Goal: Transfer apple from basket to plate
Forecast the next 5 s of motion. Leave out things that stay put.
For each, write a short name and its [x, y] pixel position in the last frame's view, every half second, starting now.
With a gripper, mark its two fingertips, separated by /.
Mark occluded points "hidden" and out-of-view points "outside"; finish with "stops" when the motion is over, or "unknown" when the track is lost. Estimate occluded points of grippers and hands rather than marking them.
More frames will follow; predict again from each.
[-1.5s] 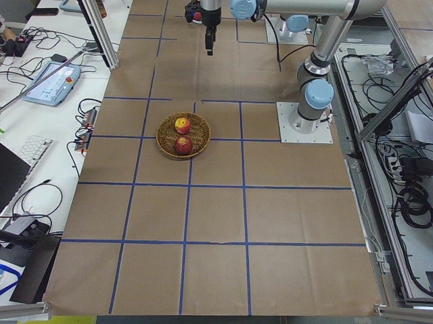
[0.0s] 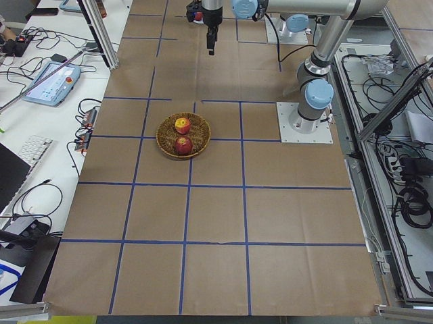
red-yellow apple: [183, 126] [183, 126] [183, 126] [183, 126] [183, 126] [183, 126] [183, 126] [183, 126] [182, 125] [181, 124] [185, 104]
robot's left gripper: [212, 56]/[215, 43] [212, 56]/[216, 43] [207, 71]/[214, 58] [195, 100]/[203, 86] [179, 116]/[189, 104] [179, 127]/[185, 113] [183, 129]/[184, 114] [184, 133]/[184, 118] [183, 134]/[183, 120] [181, 128]/[181, 119] [182, 102]/[181, 93]

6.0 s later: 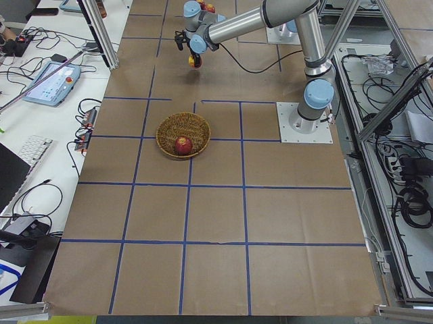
robot's left gripper: [197, 67]/[194, 60] [199, 68]/[197, 61] [199, 68]/[197, 61] [199, 68]/[196, 59] [195, 58]/[192, 47] [207, 50]/[205, 37] [219, 46]/[221, 33] [219, 49]/[222, 36] [219, 53]/[223, 39] stops
robot's right gripper: outside outside outside outside outside outside [203, 4]/outside [195, 34]/[196, 25] [193, 56]/[195, 46] [196, 66]/[197, 56] [200, 69]/[201, 59]

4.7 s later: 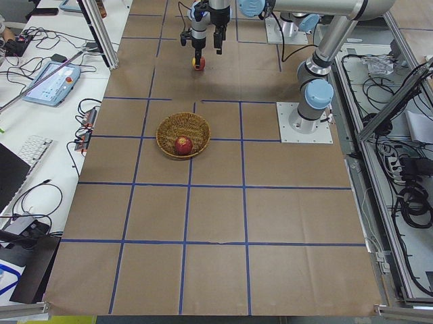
red-yellow apple: [198, 63] [198, 63] [195, 52] [194, 36] [197, 16] [198, 10] [199, 5] stops
robot's right gripper: [198, 67]/[199, 57] [200, 69]/[201, 60] [197, 63]/[197, 57] [194, 35]/[195, 30] [200, 5]/[199, 0] outside [202, 0]/outside [202, 4]/outside [201, 4]/outside [202, 3]/outside outside

